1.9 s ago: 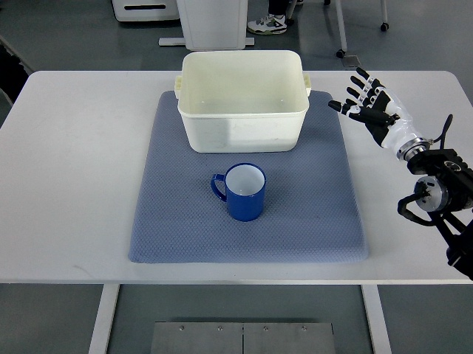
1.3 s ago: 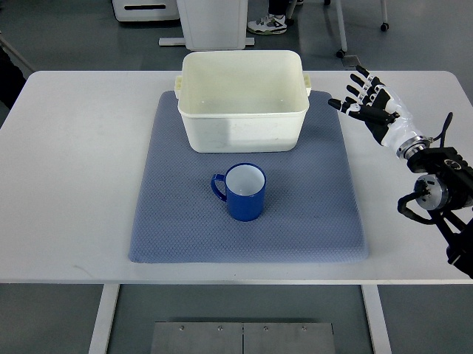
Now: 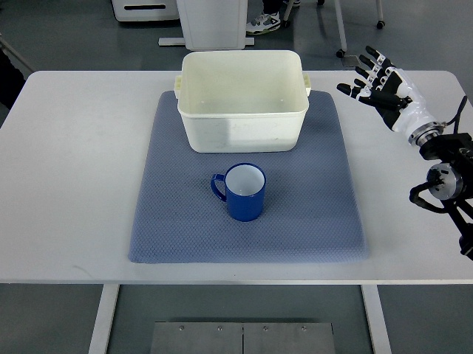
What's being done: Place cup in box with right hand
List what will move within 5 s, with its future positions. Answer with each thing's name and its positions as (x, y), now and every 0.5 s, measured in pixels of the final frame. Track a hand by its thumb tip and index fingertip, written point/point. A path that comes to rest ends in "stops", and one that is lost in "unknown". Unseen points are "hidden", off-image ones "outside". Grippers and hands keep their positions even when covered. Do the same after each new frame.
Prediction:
right robot hand: (338, 86)/(367, 47) (316, 70)/(342, 15) (272, 119)/(279, 47) (251, 166)/(247, 94) (231, 195)/(224, 124) (232, 189)/(230, 123) (223, 193)/(222, 126) (230, 196)/(230, 132) (229, 201)/(230, 137) (229, 205)/(229, 145) (230, 210)/(228, 153)

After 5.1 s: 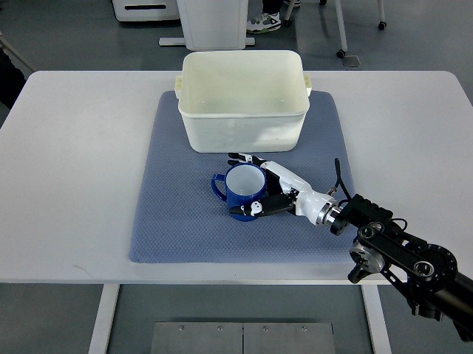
blue mug: (243, 192) (245, 177) (246, 162) (246, 120) (244, 61) (238, 64) (251, 79) (252, 86) (237, 100) (233, 103) (233, 103)
right robot hand: (230, 211)/(228, 155) (230, 194)/(227, 145) (230, 178)/(225, 136) (227, 133)/(228, 93) (223, 72)/(235, 31) (215, 70)/(234, 34) (228, 85)/(249, 50) (230, 94)/(247, 56) (226, 100)/(249, 43) (240, 84)/(265, 24) (286, 71)/(316, 22)

